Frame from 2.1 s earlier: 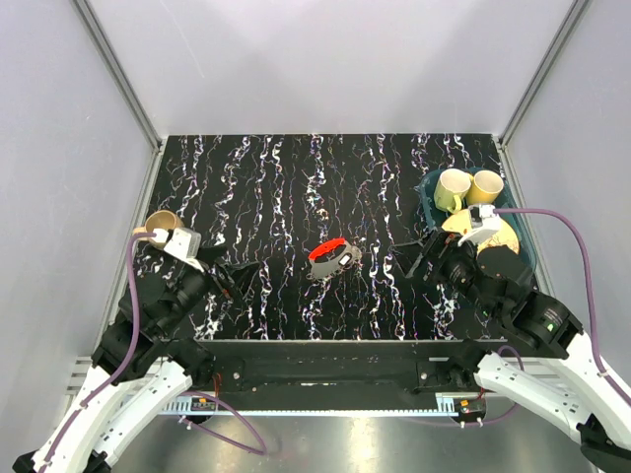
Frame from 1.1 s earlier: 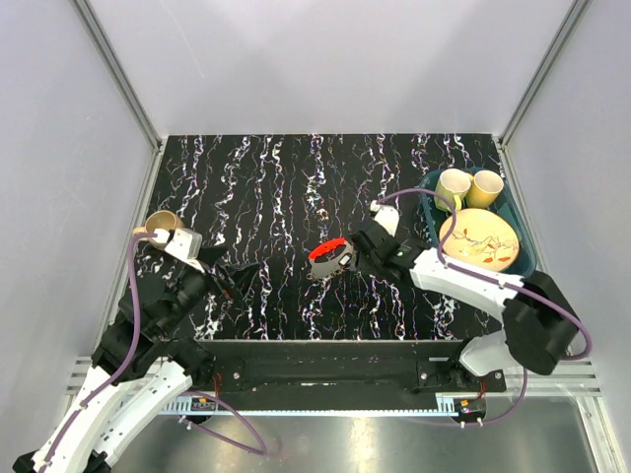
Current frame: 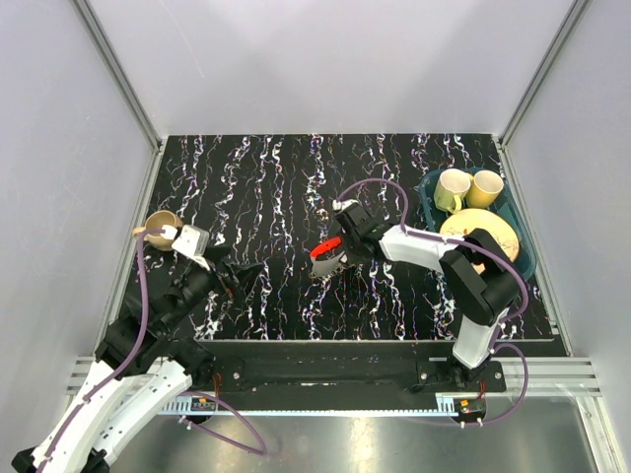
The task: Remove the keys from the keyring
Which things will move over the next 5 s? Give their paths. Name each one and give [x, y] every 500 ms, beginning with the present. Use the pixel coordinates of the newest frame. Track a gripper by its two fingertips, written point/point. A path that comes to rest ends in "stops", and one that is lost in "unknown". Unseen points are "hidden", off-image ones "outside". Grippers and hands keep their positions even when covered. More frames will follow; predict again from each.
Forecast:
metal key organizer with red handle and rings: [334, 257] [328, 258] [324, 261] [321, 267] [318, 270] [316, 272] [306, 265] [291, 261] [287, 256] [291, 249] [292, 247]
robot's left gripper: [233, 248]/[264, 262] [238, 249]/[268, 256] [270, 250]/[293, 261] [296, 247]/[305, 263] [303, 254]/[307, 271] [305, 262]/[305, 272] [303, 268]/[303, 268] [280, 250]/[281, 250] [280, 247]/[280, 247] [283, 244]/[283, 244] [283, 243]/[283, 243]
robot's right gripper: [354, 259]/[354, 259] [344, 235]/[344, 235] [342, 234]/[342, 234] [345, 249]/[345, 249] [343, 251]/[343, 251] [341, 251]/[341, 251] [339, 250]/[340, 247] [341, 277]/[351, 258] [326, 277]/[334, 256] [304, 275]/[312, 252] [296, 274]/[302, 255]

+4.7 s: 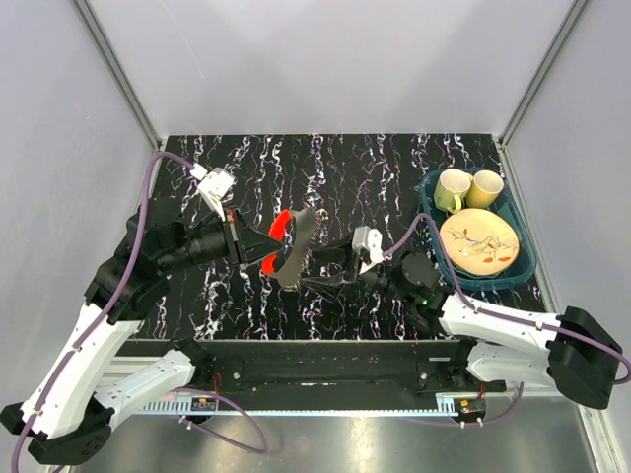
metal key organizer with red handle and rings: [292, 247] [293, 247] [293, 247] [298, 257] [307, 267] [317, 277] [322, 303] [324, 313] [324, 315] [323, 319] [319, 313]
robot's left gripper: [283, 244]/[284, 244] [283, 243]/[283, 243] [283, 243]/[283, 243] [283, 251]/[283, 251] [285, 262]/[288, 263] [257, 258]/[271, 268] [289, 261]/[294, 282] [310, 280]/[309, 301] [317, 278]/[316, 301] [325, 287]/[321, 314] [311, 272]/[314, 299]
robot's right gripper: [298, 278]/[305, 253] [297, 267]/[302, 254] [297, 265]/[301, 254] [320, 267]/[320, 267] [333, 269]/[333, 269] [337, 264]/[337, 264] [338, 298]/[338, 298] [338, 301]/[338, 301] [339, 303]/[339, 303] [336, 298]/[336, 298] [335, 294]/[335, 294]

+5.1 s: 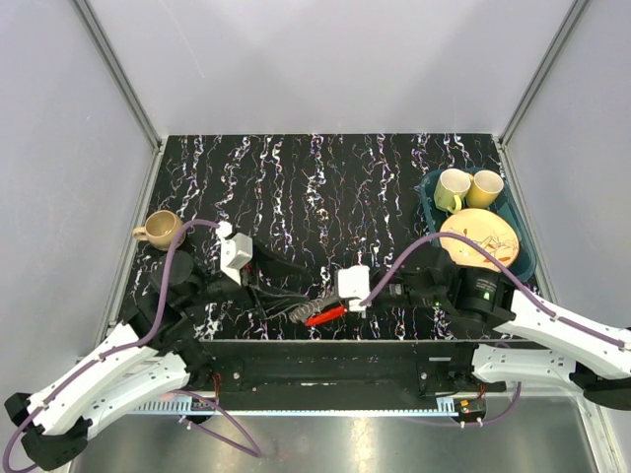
metal key organizer with red handle and rings: [317, 310] [324, 307] [330, 304] [337, 318] [337, 315] [333, 314] [331, 316] [330, 317] [333, 316] [333, 318] [326, 312]
robot's left gripper: [307, 271]/[310, 296] [311, 280]/[315, 300] [317, 286]/[321, 301] [303, 282]/[310, 298] [316, 293]/[320, 309] [324, 296]/[327, 311] [326, 301]/[328, 317] [328, 301]/[330, 313] [328, 298]/[331, 313] [330, 300]/[333, 319] [332, 311]/[332, 311]
robot's right gripper: [335, 290]/[335, 290] [333, 289]/[333, 289] [330, 293]/[330, 293] [339, 305]/[339, 305] [337, 308]/[337, 308] [334, 309]/[334, 309] [333, 315]/[333, 315] [330, 315]/[330, 315] [328, 317]/[328, 317] [330, 321]/[330, 321] [332, 316]/[332, 316]

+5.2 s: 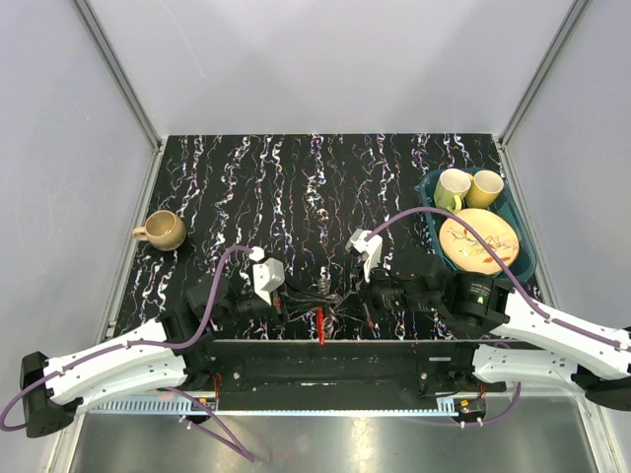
metal key organizer with red handle and rings: [322, 309] [327, 298] [327, 298] [329, 297] [326, 300] [324, 300] [326, 299] [329, 302] [331, 305] [333, 306] [333, 298]
robot's left gripper: [328, 300]/[328, 300] [326, 292]/[326, 292] [328, 289]/[328, 289] [327, 288]/[327, 288] [325, 288]/[325, 288] [322, 289]/[322, 289] [325, 289]/[325, 289] [327, 288]/[327, 288] [329, 291]/[329, 291] [330, 290]/[330, 292] [309, 254]/[320, 273]
robot's right gripper: [336, 308]/[336, 308] [338, 296]/[338, 296] [335, 294]/[335, 294] [336, 288]/[336, 288] [335, 286]/[335, 286] [334, 287]/[336, 286] [347, 293]/[351, 285] [337, 286]/[338, 281] [333, 290]/[333, 288] [332, 291]/[332, 291] [337, 267]/[337, 267]

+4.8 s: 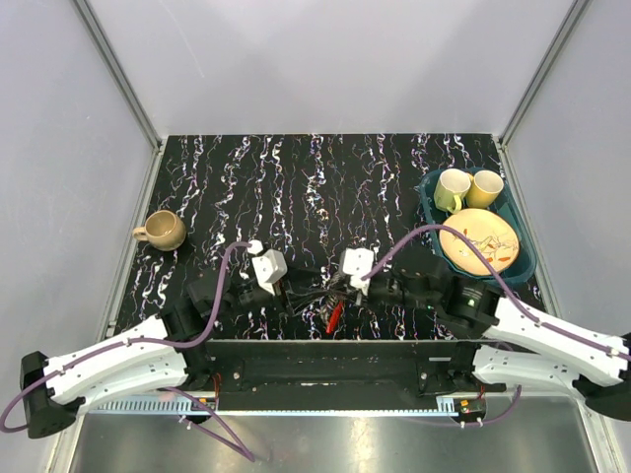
metal key organizer with red handle and rings: [333, 305] [332, 291] [330, 278] [328, 269] [328, 268] [327, 267] [325, 262] [327, 258] stops
robot's left gripper: [322, 273]/[328, 289] [307, 233]/[317, 251] [322, 244]/[324, 257] [324, 245]/[325, 255] [325, 246]/[327, 254] [327, 250]/[327, 250] [327, 242]/[327, 242] [327, 236]/[327, 236] stops
robot's right gripper: [331, 288]/[331, 288] [334, 249]/[334, 249] [328, 250]/[328, 250] [329, 251]/[329, 251] [328, 251]/[328, 251] [327, 248]/[327, 248] [327, 246]/[327, 240] [337, 233]/[340, 223] [342, 225]/[343, 221] [338, 242]/[339, 239] [345, 234]/[346, 231]

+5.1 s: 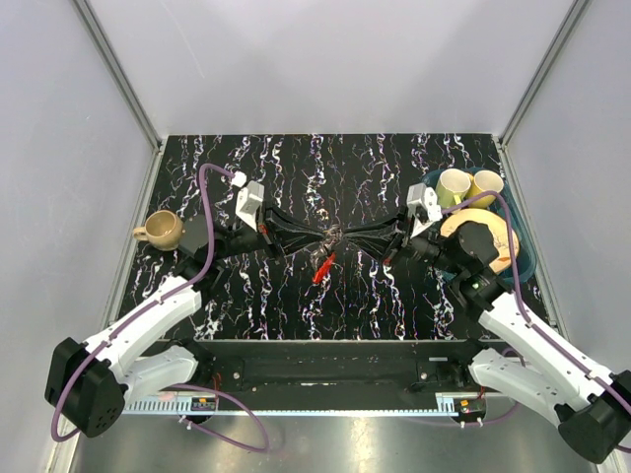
metal key organizer with red handle and rings: [325, 254] [327, 253] [327, 251] [322, 252] [325, 252] [324, 253] [326, 253] [334, 262] [338, 271] [335, 274] [337, 276]
robot's left gripper: [324, 234]/[324, 234] [325, 234]/[325, 234] [324, 233]/[324, 233] [324, 230]/[324, 230] [324, 230]/[324, 230] [324, 230]/[324, 230] [327, 233]/[327, 233] [318, 221]/[323, 234] [328, 237]/[329, 249] [336, 243]/[336, 253] [340, 251]/[339, 257]
robot's right gripper: [343, 233]/[344, 231] [334, 234]/[335, 232] [332, 236]/[332, 235] [328, 239]/[329, 236] [329, 235]/[330, 228] [327, 236]/[328, 232] [331, 238]/[331, 238] [340, 240]/[340, 240] [345, 256]/[345, 256] stops

